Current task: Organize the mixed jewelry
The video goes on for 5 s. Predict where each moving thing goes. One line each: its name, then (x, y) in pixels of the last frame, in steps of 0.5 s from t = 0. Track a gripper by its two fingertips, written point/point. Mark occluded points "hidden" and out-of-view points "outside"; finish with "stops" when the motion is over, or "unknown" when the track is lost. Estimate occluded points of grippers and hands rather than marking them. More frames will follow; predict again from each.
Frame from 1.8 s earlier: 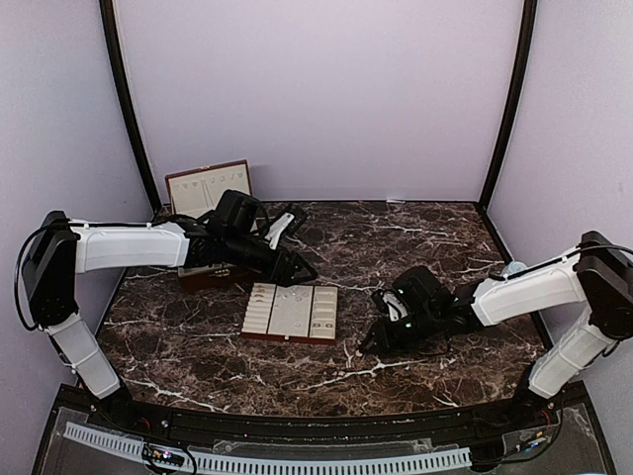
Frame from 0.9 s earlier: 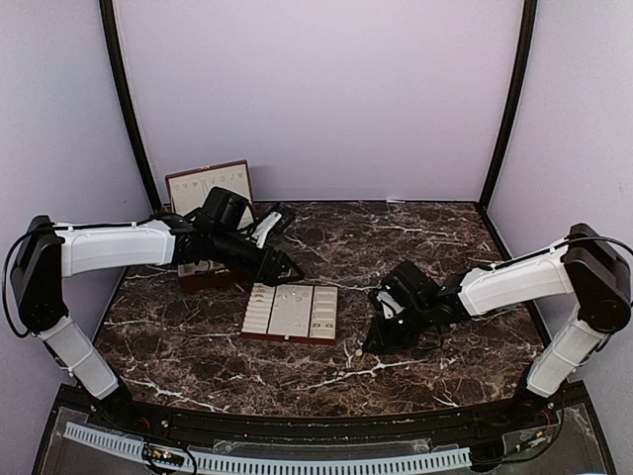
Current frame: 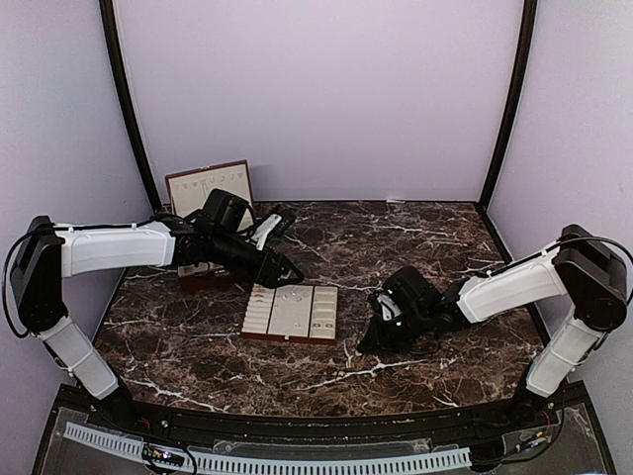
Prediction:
small stud earring: (358, 352) (357, 351) (363, 324) hidden hidden hidden hidden hidden hidden hidden hidden
robot's left gripper: (289, 270)/(302, 278) (288, 271)/(301, 279) (261, 266)/(276, 270) (223, 280)/(238, 274) (226, 296)/(239, 289) (231, 309)/(244, 300) (244, 329)/(257, 321) (246, 331)/(260, 323) (257, 279)/(266, 278) (297, 280)/(300, 275) (308, 274)/(309, 270)
robot's right gripper: (359, 350)/(362, 350) (358, 349)/(358, 349) (367, 328)/(368, 328) (362, 289)/(362, 289) (327, 286)/(328, 286) (309, 303)/(309, 303) (304, 309)/(304, 309) (312, 322)/(312, 321) (313, 275)/(313, 275) (320, 259)/(320, 259) (317, 263)/(317, 263)

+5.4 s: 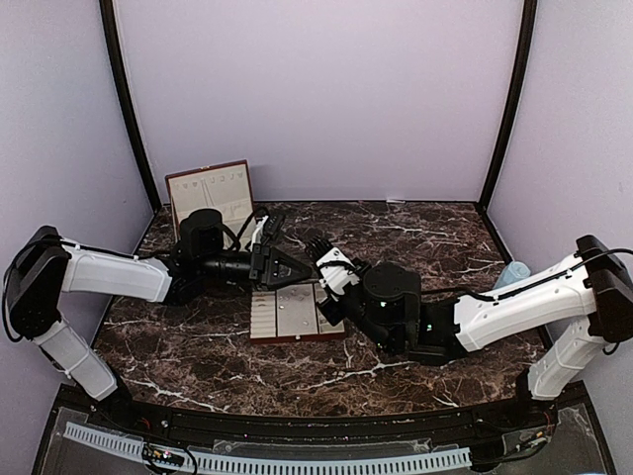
small stud earring: hidden hidden hidden (298, 260) (295, 256) (294, 257) (299, 270) (300, 275) (300, 275) (302, 275) (310, 282)
robot's left gripper: (310, 275)/(311, 273) (311, 271)/(311, 271) (312, 268)/(312, 268) (309, 267)/(309, 267) (290, 253)/(290, 253) (289, 262)/(289, 262) (294, 275)/(294, 275) (296, 279)/(295, 279) (296, 278)/(296, 278) (296, 277)/(296, 278) (275, 242)/(276, 254)
robot's right gripper: (315, 265)/(315, 265) (314, 266)/(315, 266) (313, 268)/(319, 263) (318, 275)/(341, 259) (344, 252)/(365, 244) (312, 257)/(320, 256) (304, 263)/(308, 262) (299, 273)/(302, 270) (298, 275)/(300, 274) (301, 274)/(302, 273) (315, 277)/(317, 276)

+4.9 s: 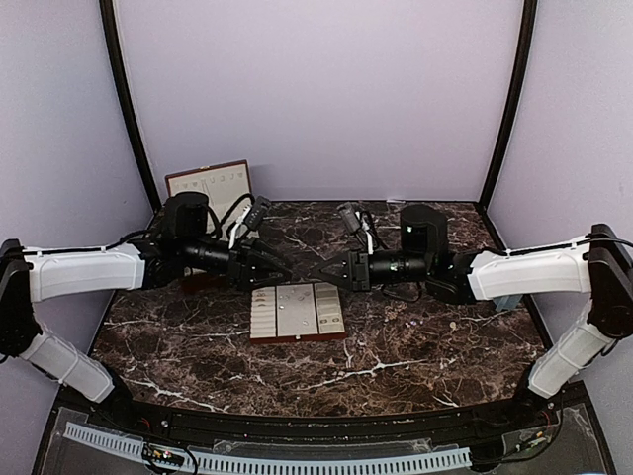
small stud earring: (310, 274) (313, 304) (311, 317) (311, 327) stops
robot's left gripper: (291, 264)/(289, 275) (235, 214)/(248, 224) (229, 220)/(245, 228) stops
robot's right gripper: (312, 272)/(314, 272) (314, 304)/(317, 302) (310, 326)/(313, 324) stops

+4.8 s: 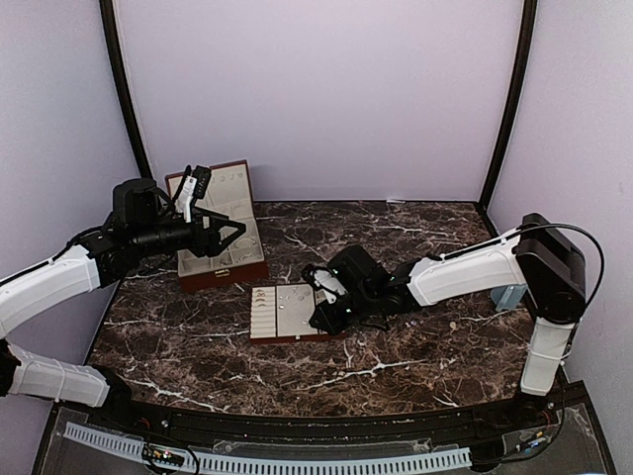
robot's left gripper: (228, 220)/(244, 228) (228, 220)/(244, 228) (228, 220)/(244, 228) (228, 220)/(244, 228) (229, 220)/(245, 228) (229, 220)/(245, 228) (229, 220)/(245, 228) (229, 220)/(245, 228) (226, 218)/(243, 226) (210, 213)/(229, 217) (211, 214)/(230, 218)
robot's right gripper: (312, 324)/(315, 321) (313, 327)/(316, 325) (313, 327)/(316, 325) (313, 326)/(316, 324) (314, 324)/(317, 322) (314, 325)/(318, 323) (313, 328)/(318, 324) (310, 329)/(321, 320) (314, 301)/(328, 294) (378, 289)/(391, 288) (390, 309)/(402, 308)

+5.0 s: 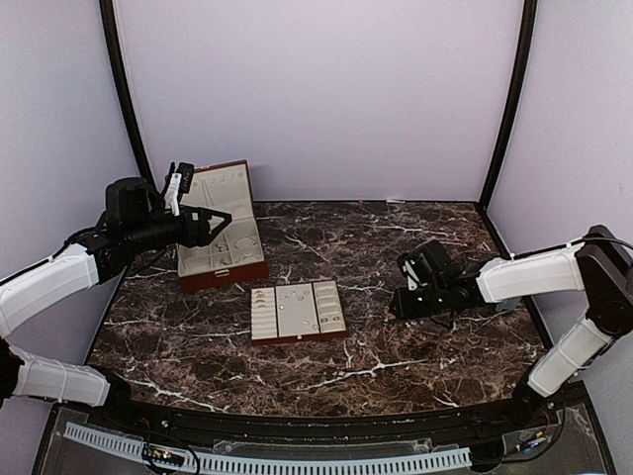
robot's right gripper: (391, 308)/(403, 306) (381, 314)/(391, 312) (378, 317)/(387, 315) (380, 319)/(389, 316) (382, 321)/(388, 318) (381, 319)/(386, 316) (381, 319)/(386, 316) (381, 321)/(387, 317) (382, 322)/(386, 319) (378, 318)/(382, 316) (360, 310)/(364, 310)

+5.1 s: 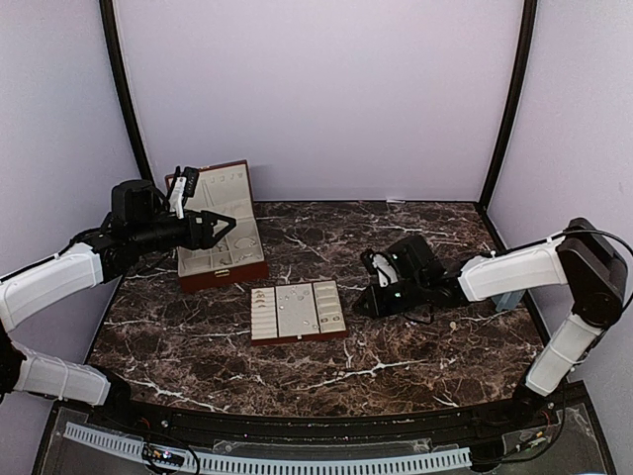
robot's left gripper: (217, 220)/(234, 222) (217, 220)/(234, 222) (217, 220)/(234, 222) (217, 220)/(235, 222) (218, 220)/(235, 222) (218, 220)/(235, 222) (218, 220)/(235, 222) (218, 220)/(235, 222) (218, 220)/(235, 222) (218, 220)/(235, 222) (231, 227)/(245, 232)
robot's right gripper: (354, 308)/(357, 307) (327, 313)/(330, 312) (310, 314)/(313, 314) (309, 315)/(312, 314) (305, 311)/(309, 311) (305, 312)/(309, 311) (306, 310)/(309, 309) (306, 311)/(309, 310) (306, 311)/(309, 310) (307, 313)/(310, 312) (309, 284)/(312, 284)

